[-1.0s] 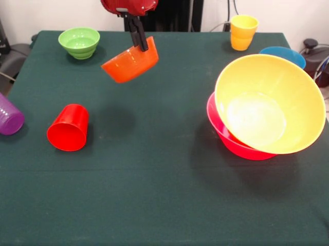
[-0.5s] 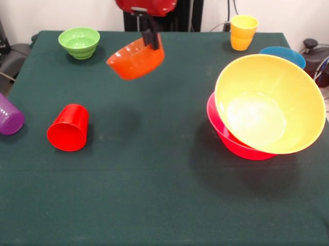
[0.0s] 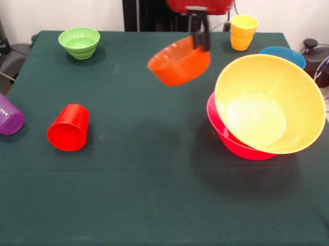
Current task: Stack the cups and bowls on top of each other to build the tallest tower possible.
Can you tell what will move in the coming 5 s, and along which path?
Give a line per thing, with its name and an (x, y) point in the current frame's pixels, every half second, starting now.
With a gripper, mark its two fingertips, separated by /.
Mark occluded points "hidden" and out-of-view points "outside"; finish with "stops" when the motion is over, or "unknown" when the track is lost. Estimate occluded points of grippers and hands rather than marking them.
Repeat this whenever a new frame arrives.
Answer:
translucent orange bowl: (179, 60) (219, 48) (247, 27) (282, 26) (276, 50) (264, 74) (248, 89) (277, 128) stops
gripper: (208, 51)/(208, 51) (254, 40)/(254, 40) (282, 5)/(282, 5) outside (317, 33)/(317, 33) (300, 61)/(300, 61) (279, 75)/(279, 75) (292, 77)/(264, 74) (298, 75)/(270, 71) (290, 67)/(261, 63) (179, 24)/(156, 22)

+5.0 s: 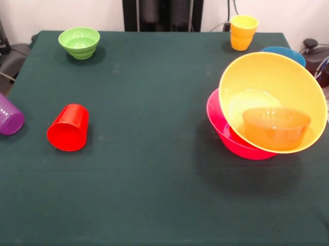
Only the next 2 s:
gripper: (179, 24)/(156, 22) (92, 12)/(77, 10) (101, 27)/(85, 22) (127, 34)/(110, 28) (133, 35)/(118, 29)

